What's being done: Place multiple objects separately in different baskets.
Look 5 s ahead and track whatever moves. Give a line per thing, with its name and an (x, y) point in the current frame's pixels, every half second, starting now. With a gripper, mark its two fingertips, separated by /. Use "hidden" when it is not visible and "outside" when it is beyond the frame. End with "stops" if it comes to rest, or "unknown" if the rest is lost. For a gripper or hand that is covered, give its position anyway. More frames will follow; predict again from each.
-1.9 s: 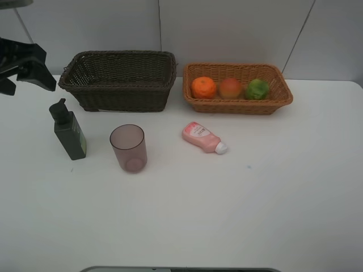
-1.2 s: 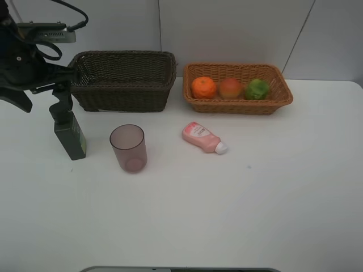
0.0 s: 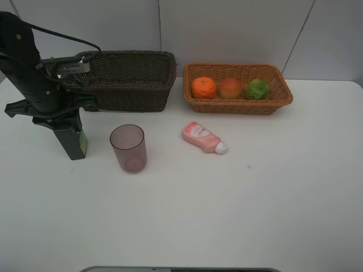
dark green pump bottle: (69, 131) (69, 131) (67, 91) (102, 54) (129, 54) (140, 68) (142, 71) stops
robot gripper: (59, 133)/(79, 131) (59, 133)/(79, 131) (55, 91)/(76, 88) (92, 54)/(110, 54) (121, 54)/(135, 55) (132, 68)/(145, 70) (130, 66)/(148, 71) (128, 45)/(152, 56) (156, 58)/(174, 69) (167, 92)/(185, 103) (173, 115)/(188, 130)

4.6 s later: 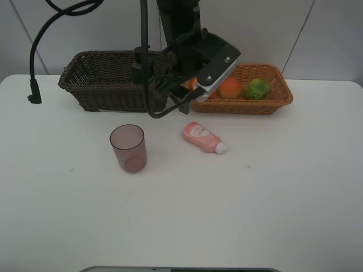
robot gripper: (167, 102)/(186, 113) (177, 115)/(191, 131) (186, 119)/(196, 137) (187, 124)/(193, 144) (190, 125)/(194, 144) (194, 126)/(197, 145) (200, 125)/(203, 143) (201, 130)/(196, 146) (202, 131)/(196, 147) stops

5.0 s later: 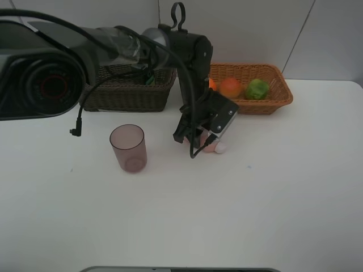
pink bottle with white cap: (202, 139) (207, 120) (183, 81) (133, 50) (95, 39) (99, 62) (106, 76) (111, 81) (116, 86) stops
robot gripper: (202, 134)/(196, 147) (203, 118)/(199, 132) (175, 78)/(189, 89) (122, 48)/(147, 55) (83, 36)/(108, 41) (89, 60)/(111, 63) (96, 73)/(118, 75) (91, 69)/(123, 71) (87, 67)/(121, 69) (81, 87)/(118, 94) (85, 104)/(122, 112)

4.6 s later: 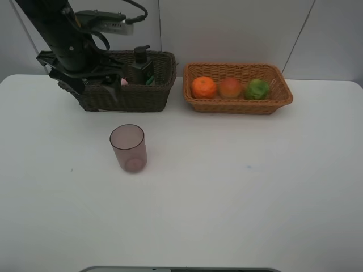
translucent mauve cup: (129, 148) (129, 148) (129, 148) (129, 148) (129, 148) (128, 147) (127, 146) (126, 146) (119, 130) (106, 98) (92, 62)
robot gripper: (79, 93)/(117, 100) (88, 108)/(124, 117) (96, 123)/(131, 134) (101, 133)/(133, 143) (105, 139)/(131, 147) (109, 141)/(128, 146) (113, 142)/(124, 145) (112, 143)/(123, 144) (104, 126)/(115, 127) (89, 92)/(100, 91) (71, 54)/(83, 52)

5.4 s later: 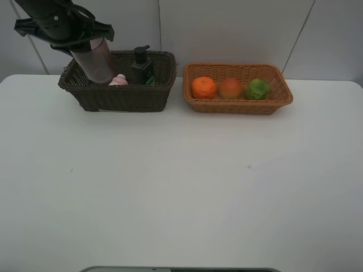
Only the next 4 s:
translucent mauve cup: (94, 60) (88, 59) (91, 63) (96, 72) stops
robot gripper: (75, 53)/(86, 51) (72, 55)/(82, 55) (77, 61)/(87, 61) (79, 65)/(97, 66) (59, 45)/(83, 46) (3, 44)/(27, 41) outside outside outside

